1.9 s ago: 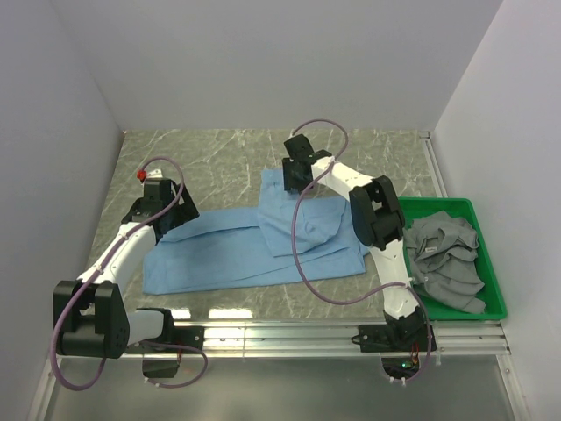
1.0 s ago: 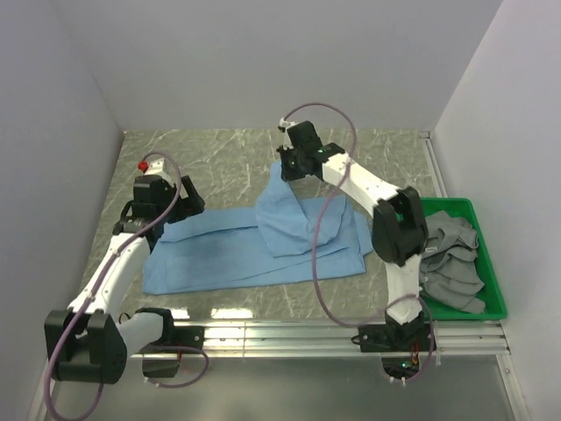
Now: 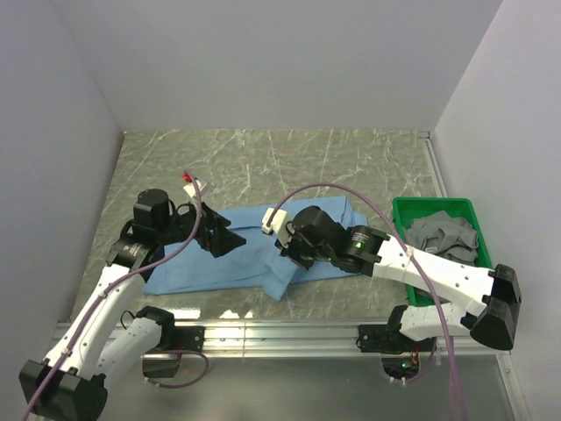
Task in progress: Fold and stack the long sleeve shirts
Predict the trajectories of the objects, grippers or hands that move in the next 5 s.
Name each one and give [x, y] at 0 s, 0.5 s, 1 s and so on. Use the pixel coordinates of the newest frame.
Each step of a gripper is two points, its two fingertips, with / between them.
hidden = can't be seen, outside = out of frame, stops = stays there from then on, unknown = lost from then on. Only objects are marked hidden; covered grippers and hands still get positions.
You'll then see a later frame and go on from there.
robot's left gripper: [231, 223]/[245, 240] [252, 218]/[259, 239] [263, 220]/[262, 243] [267, 219]/[264, 242] [265, 235]/[264, 242] [261, 233]/[261, 233] [251, 228]/[251, 228] [239, 248]/[239, 248] [239, 243]/[239, 243] [243, 211]/[243, 211] [216, 194]/[216, 194]
robot's right gripper: [286, 254]/[286, 254] [294, 242]/[294, 242] [286, 252]/[286, 252] [280, 257]/[280, 257] [278, 254]/[278, 254] [278, 252]/[284, 231] [302, 206]/[324, 189] [307, 202]/[327, 196] [304, 226]/[322, 222] [314, 217]/[333, 214] [323, 214]/[343, 212]

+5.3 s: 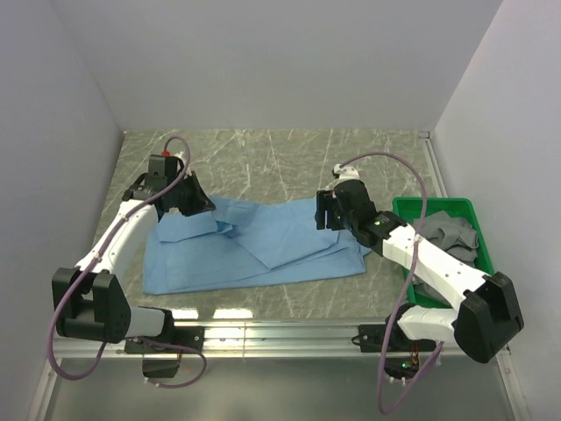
robot's left gripper: [214, 206]/[214, 206] [202, 206]/[202, 206] [193, 216]/[193, 216] [186, 222]/[186, 222] [180, 219]/[181, 219] [158, 237]/[184, 220] [172, 235]/[189, 220] [185, 238]/[193, 228] [180, 236]/[188, 223] [219, 206]/[230, 198] [301, 232]/[305, 232]
robot's right gripper: [317, 216]/[336, 214] [312, 219]/[332, 216] [312, 218]/[331, 216] [311, 217]/[330, 214] [309, 216]/[328, 214] [308, 217]/[328, 215] [303, 211]/[319, 212] [289, 233]/[300, 238] [315, 216]/[327, 223] [312, 206]/[321, 212] [313, 210]/[322, 216]

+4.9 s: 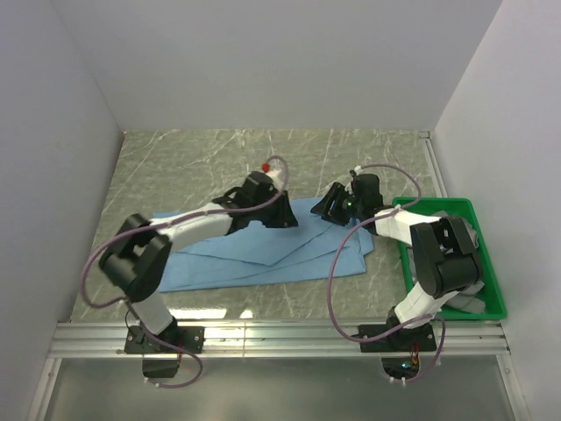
blue long sleeve shirt: [257, 244] [257, 244] [257, 244] [257, 244] [257, 244] [257, 245] [256, 238] [255, 231] [253, 225] stops
robot's left gripper: [293, 224]/[297, 224] [298, 252]/[299, 252] [269, 219]/[276, 219] [185, 220]/[187, 218] [158, 234]/[159, 232] [154, 201]/[171, 182] [170, 210]/[192, 199] [165, 210]/[187, 199] [165, 210]/[187, 198] [166, 210]/[187, 199] [172, 220]/[193, 209]
robot's right gripper: [312, 210]/[321, 215] [324, 212]/[333, 219] [322, 202]/[332, 208] [291, 200]/[300, 206] [313, 193]/[321, 200] [311, 206]/[326, 210] [318, 247]/[329, 250] [315, 198]/[326, 199] [291, 186]/[302, 188] [277, 219]/[286, 223] [302, 211]/[313, 214]

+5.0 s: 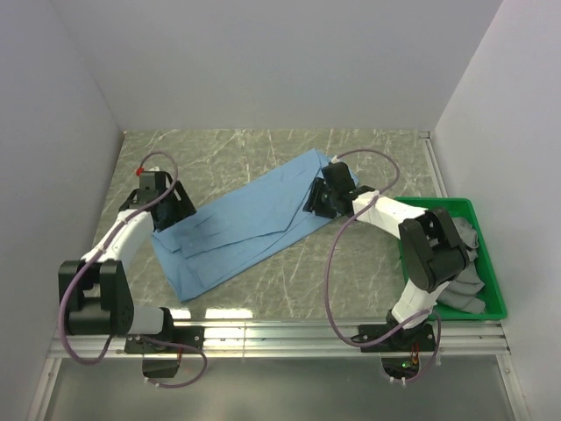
blue long sleeve shirt: [252, 222] [253, 222] [257, 223] [259, 228] [259, 227] [264, 225] [273, 224] [273, 224] [273, 223] [270, 219] [270, 219]
robot's left gripper: [174, 223]/[194, 212] [196, 247]/[213, 235] [224, 273]/[242, 261] [221, 238]/[240, 229] [224, 230]/[239, 224] [234, 238]/[245, 229] [237, 230]/[254, 215] [216, 261]/[234, 251] [218, 272]/[233, 264] [216, 268]/[235, 258] [218, 291]/[236, 282]
robot's right gripper: [304, 209]/[315, 213] [312, 208]/[323, 210] [297, 186]/[309, 186] [307, 176]/[321, 176] [303, 209]/[311, 213] [293, 187]/[302, 191] [306, 197]/[321, 201] [312, 239]/[323, 242] [302, 243]/[307, 244] [309, 235]/[322, 237] [309, 270]/[326, 274]

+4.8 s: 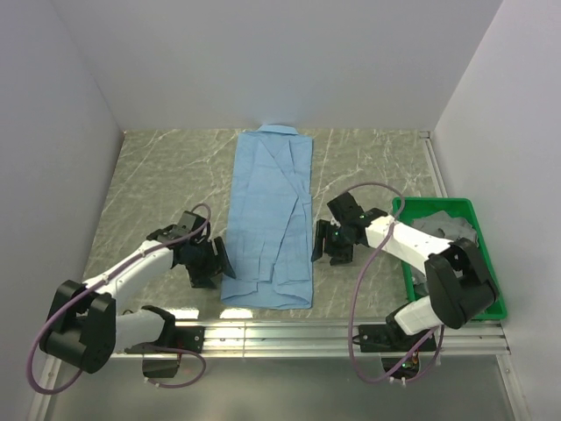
blue long sleeve shirt: [270, 219] [270, 219] [271, 220] [272, 210] [273, 189] [272, 184] stops
robot's left gripper: [215, 286]/[235, 276] [223, 296]/[237, 289] [232, 293]/[232, 293] [239, 263]/[239, 263] [236, 209]/[236, 209] [239, 192]/[239, 192] [235, 188]/[243, 183] [224, 161]/[246, 154] [229, 205]/[242, 200] [235, 232]/[240, 229] [235, 232]/[240, 229]
robot's right gripper: [312, 260]/[329, 263] [298, 283]/[315, 285] [305, 290]/[305, 290] [309, 268]/[309, 268] [305, 219]/[305, 219] [306, 205]/[306, 205] [306, 197]/[311, 199] [298, 169]/[309, 170] [268, 201]/[275, 201] [283, 188]/[289, 190] [298, 176]/[303, 181]

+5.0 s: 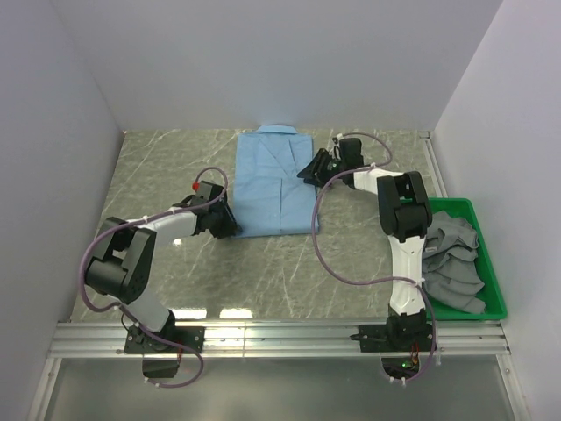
blue long sleeve shirt: [276, 182] [275, 183] [276, 184] [276, 184] [277, 184] [276, 184] [275, 183] [275, 183] [275, 183] [270, 190] [247, 215]
robot's left gripper: [234, 233]/[240, 229] [239, 208]/[252, 200] [262, 223]/[264, 222] [259, 229]/[260, 228] [245, 227]/[246, 226] [253, 179]/[254, 178] [251, 181]/[254, 179] [231, 150]/[254, 144] [244, 165]/[257, 165] [227, 181]/[238, 177] [217, 246]/[232, 234]
robot's right gripper: [298, 176]/[304, 180] [289, 185]/[295, 188] [277, 224]/[282, 227] [300, 225]/[304, 230] [311, 222]/[316, 227] [303, 171]/[308, 176] [305, 177]/[309, 183] [296, 178]/[305, 182] [277, 214]/[288, 214] [294, 221]/[306, 220] [304, 196]/[316, 195]

